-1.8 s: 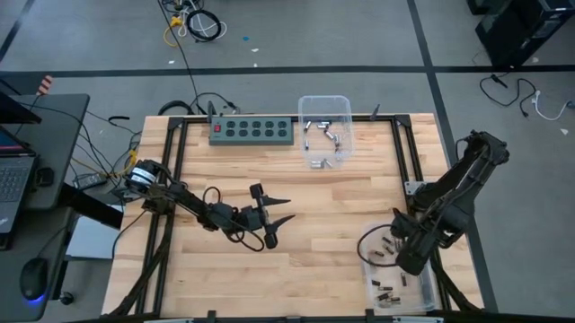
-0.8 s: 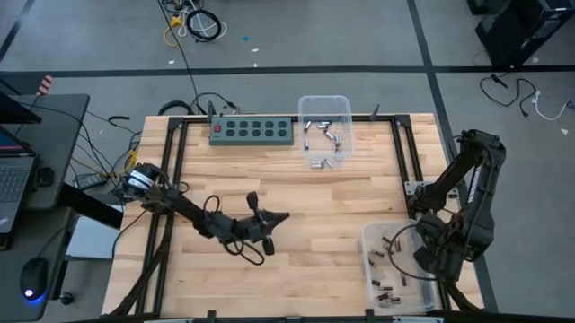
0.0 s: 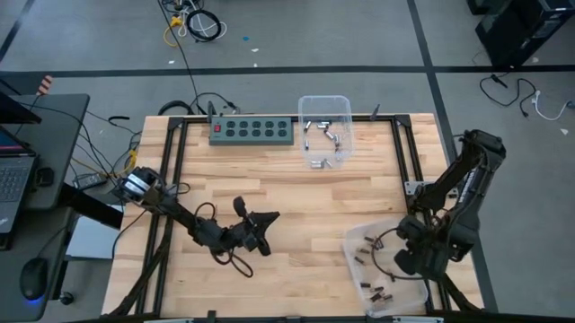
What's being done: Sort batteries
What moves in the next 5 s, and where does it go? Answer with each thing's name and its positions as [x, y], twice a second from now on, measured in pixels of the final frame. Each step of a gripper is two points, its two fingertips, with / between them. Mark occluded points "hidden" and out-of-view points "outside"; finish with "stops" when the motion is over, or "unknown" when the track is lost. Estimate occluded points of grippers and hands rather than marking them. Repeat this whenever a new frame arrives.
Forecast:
clear bin of black batteries: [386, 267] [373, 269] [371, 270] [371, 270] [369, 267] [358, 249] [345, 231] [333, 215] [333, 215] [322, 215] [310, 215]
robot's left gripper: [279, 212]/[279, 212] [271, 220]/[271, 220] [278, 232]/[278, 232] [282, 226]/[282, 226] [283, 225]/[283, 225] [275, 212]/[275, 212] [269, 211]/[269, 211] [268, 210]/[268, 210] [276, 221]/[276, 221] stops
robot's right gripper: [412, 248]/[412, 248] [388, 234]/[388, 234] [380, 209]/[380, 209] [360, 242]/[360, 242] [349, 234]/[349, 234] [336, 217]/[336, 217] [317, 190]/[317, 190] [320, 182]/[320, 182] [372, 191]/[372, 191] [362, 231]/[362, 231] [342, 233]/[342, 233]

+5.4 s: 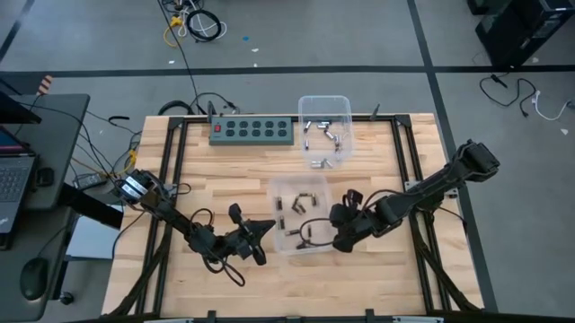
clear bin of black batteries: [301, 215] [290, 202] [287, 197] stops
clear bin of silver batteries: [325, 132] [325, 132] [325, 132] [325, 132] [325, 132] [325, 132] [325, 135] [325, 138] [328, 142] [335, 149] [342, 161]
robot's right gripper: [332, 218]/[332, 218] [314, 207]/[314, 207] [325, 184]/[325, 184] [330, 144]/[330, 144] [324, 146]/[324, 146] [326, 151]/[326, 151] [334, 156]/[334, 156] [343, 158]/[343, 158] [341, 161]/[341, 161] [343, 171]/[343, 171] [345, 190]/[345, 190]

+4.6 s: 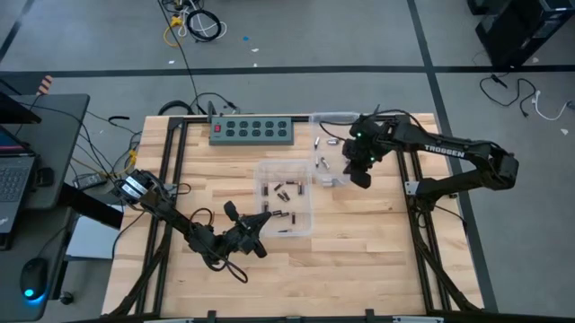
clear bin of silver batteries: [336, 150] [343, 164] [348, 184] [351, 196] [351, 196] [351, 196] [350, 196] [349, 195] [345, 193] [340, 192] [339, 191]
robot's right gripper: [344, 175]/[344, 175] [346, 193]/[346, 193] [353, 215]/[353, 215] [359, 227]/[359, 227] [368, 216]/[368, 216] [394, 214]/[394, 214] [389, 200]/[389, 200] [378, 201]/[378, 201] [373, 190]/[373, 190] [365, 181]/[365, 181] [373, 184]/[373, 184]

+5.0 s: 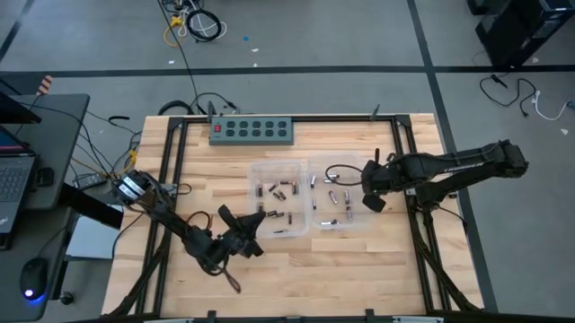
clear bin of black batteries: [279, 198] [279, 198] [279, 198] [279, 198] [279, 198] [279, 198] [283, 198] [294, 197] [305, 193] [310, 191] [310, 191]
clear bin of silver batteries: [339, 191] [339, 191] [339, 191] [339, 191] [339, 191] [339, 191] [343, 191] [352, 189] [362, 188] [367, 187] [367, 187]
robot's left gripper: [264, 211]/[264, 211] [259, 208]/[259, 208] [232, 208]/[232, 208] [234, 236]/[234, 236] [239, 205]/[239, 205] [248, 199]/[248, 199] [259, 200]/[259, 200] [268, 200]/[268, 200] [282, 195]/[282, 195] [283, 182]/[283, 182] [275, 213]/[275, 213]
robot's right gripper: [373, 184]/[373, 184] [378, 183]/[378, 183] [372, 183]/[372, 183] [370, 183]/[370, 183] [370, 182]/[370, 182] [369, 180]/[369, 180] [356, 198]/[356, 198] [351, 216]/[351, 216] [353, 233]/[353, 233] [360, 231]/[360, 231] [359, 229]/[359, 229]

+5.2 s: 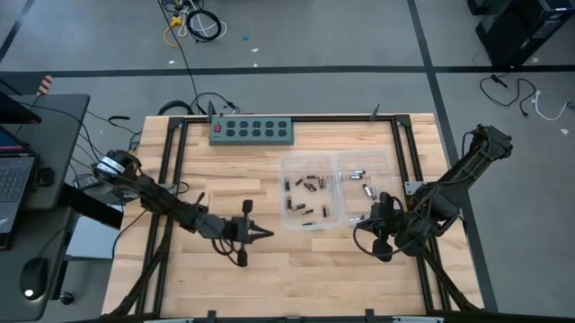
clear bin of black batteries: [310, 191] [310, 191] [310, 190] [311, 188] [311, 188] [311, 176] [312, 160] [314, 151] stops
clear bin of silver batteries: [367, 187] [367, 187] [368, 187] [368, 187] [368, 187] [370, 187] [371, 187] [371, 187] [371, 187] [373, 183] [375, 170]
robot's left gripper: [274, 233]/[274, 233] [280, 242]/[280, 242] [284, 227]/[284, 227] [279, 223]/[279, 223] [289, 240]/[289, 240] [292, 215]/[292, 215] [291, 193]/[291, 193] [289, 180]/[289, 180] [290, 180]/[290, 180] [292, 182]/[292, 182] [285, 175]/[285, 175]
robot's right gripper: [358, 227]/[358, 227] [356, 221]/[356, 221] [356, 221]/[356, 221] [356, 222]/[356, 222] [355, 217]/[355, 217] [355, 215]/[355, 215] [355, 215]/[355, 215] [354, 212]/[354, 212] [360, 238]/[360, 238] [375, 230]/[375, 230] [380, 208]/[380, 208]

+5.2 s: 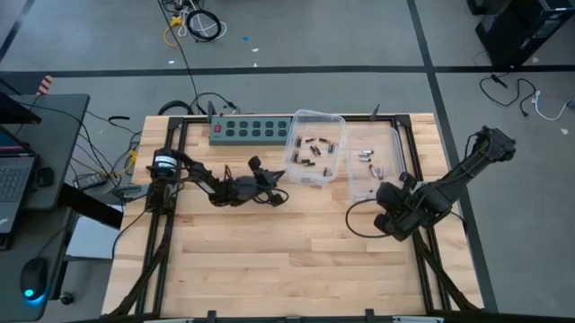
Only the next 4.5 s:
clear bin of silver batteries: [376, 163] [375, 151] stops
robot's left gripper: [284, 171]/[284, 171] [292, 171]/[292, 171] [294, 168]/[294, 168] [297, 164]/[297, 164] [281, 175]/[281, 175] [288, 198]/[288, 198] [272, 183]/[272, 183] [251, 156]/[251, 156] [252, 141]/[252, 141] [247, 134]/[247, 134]
robot's right gripper: [380, 200]/[380, 200] [380, 182]/[380, 182] [375, 176]/[375, 176] [376, 179]/[376, 179] [351, 197]/[351, 197] [323, 207]/[323, 207] [315, 188]/[315, 188] [314, 165]/[314, 165] [325, 150]/[325, 150] [332, 140]/[332, 140]

